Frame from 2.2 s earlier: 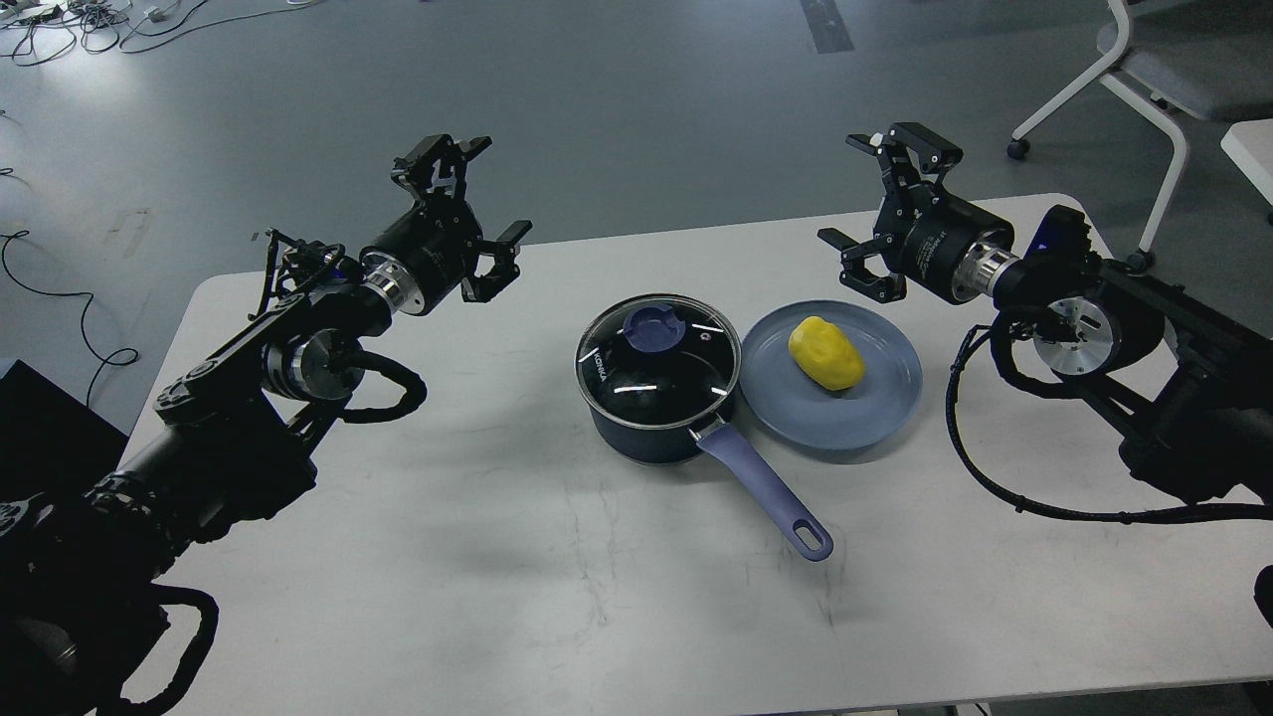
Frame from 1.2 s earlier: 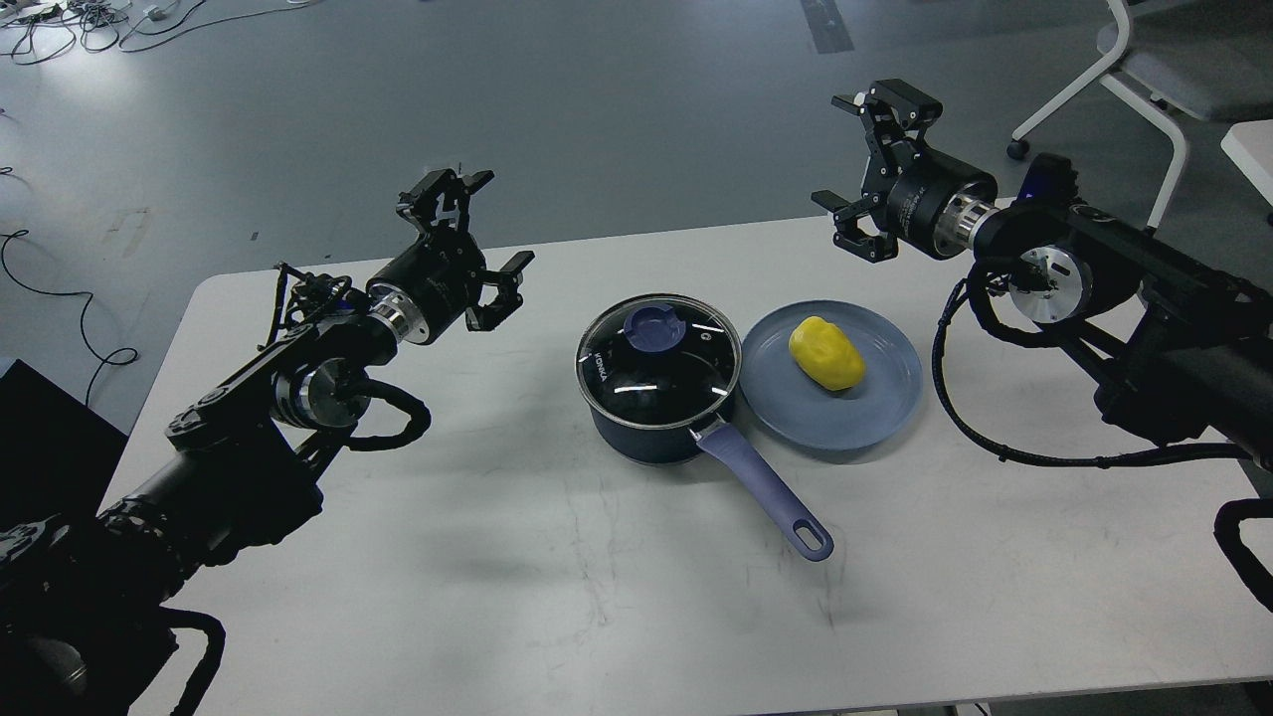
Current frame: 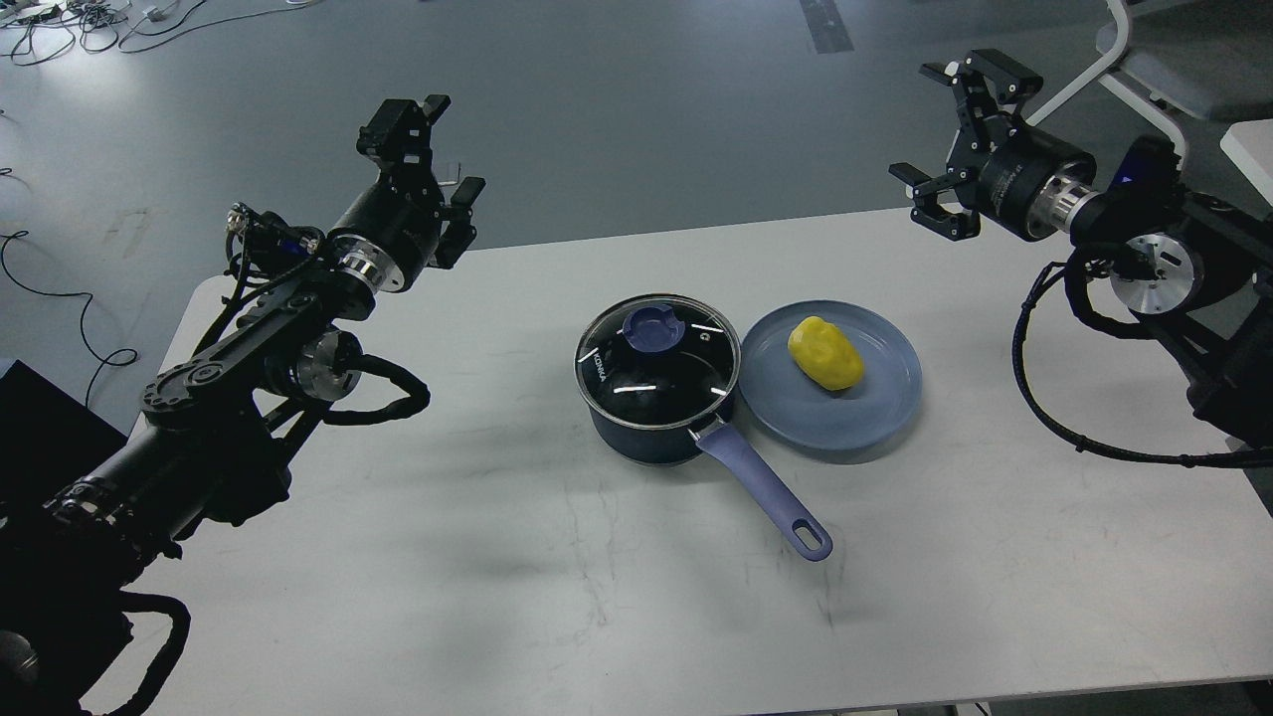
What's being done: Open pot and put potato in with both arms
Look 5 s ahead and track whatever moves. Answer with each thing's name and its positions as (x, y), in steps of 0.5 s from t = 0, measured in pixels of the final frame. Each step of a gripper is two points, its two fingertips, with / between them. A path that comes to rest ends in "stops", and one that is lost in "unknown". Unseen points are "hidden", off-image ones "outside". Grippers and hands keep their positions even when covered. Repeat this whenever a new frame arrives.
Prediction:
glass lid with blue knob: (658, 358) (658, 358) (658, 358) (659, 358) (658, 356) (655, 352) (655, 354) (638, 314) (530, 299) (350, 419) (372, 451)
robot's left gripper: (429, 104)/(472, 179) (620, 172)/(569, 170) (686, 336)/(634, 277) (699, 335)/(646, 280) (689, 356)/(638, 301) (683, 337)/(631, 292) (681, 332)/(659, 312) (661, 320)/(641, 302) (550, 194)/(526, 179) (350, 389)/(326, 379) (390, 432)/(349, 419)
robot's right gripper: (921, 64)/(888, 157) (1005, 88)/(962, 177) (1031, 80)/(986, 170) (1048, 76)/(1001, 167) (1047, 80)/(1001, 170) (1054, 83)/(1008, 173) (1059, 93)/(1014, 182) (1063, 101)/(1019, 190) (1059, 104)/(1016, 192) (1054, 112)/(1013, 199) (1053, 117)/(1014, 204)

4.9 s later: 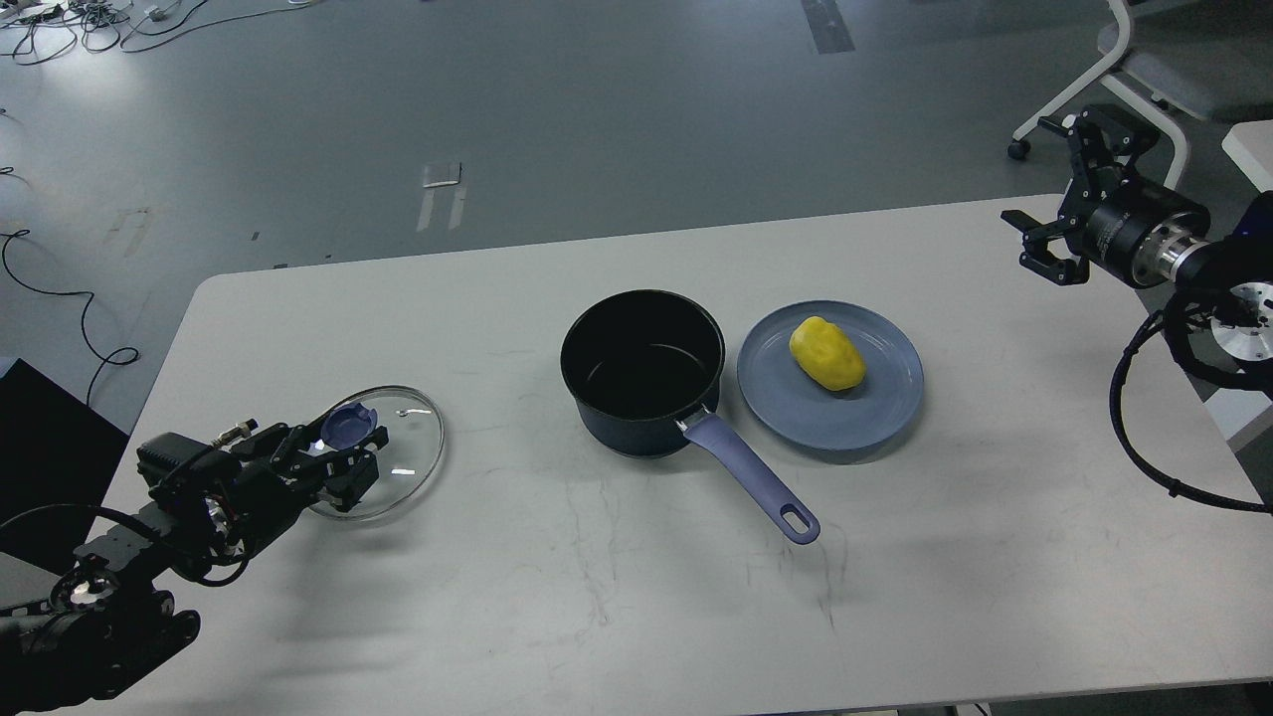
yellow potato: (825, 352) (825, 352) (825, 352) (826, 352) (827, 352) (808, 358) (782, 316) (671, 259) (641, 332) (611, 367) (626, 391)
robot's left gripper: (379, 428)/(354, 420) (397, 422)/(336, 408) (363, 256)/(312, 270) (310, 63)/(338, 140) (333, 74)/(360, 153) (320, 82)/(347, 160) (318, 88)/(344, 164) (323, 90)/(349, 166) (317, 89)/(344, 165) (346, 84)/(377, 161) (388, 90)/(432, 167)
robot's right gripper: (1050, 117)/(1011, 204) (1053, 117)/(1015, 205) (952, 89)/(967, 161) (840, 270)/(899, 260) (799, 332)/(856, 304) (788, 358)/(814, 345) (787, 304)/(806, 293) (641, 267)/(659, 255) (621, 334)/(674, 293) (630, 112)/(682, 146) outside/(848, 89)

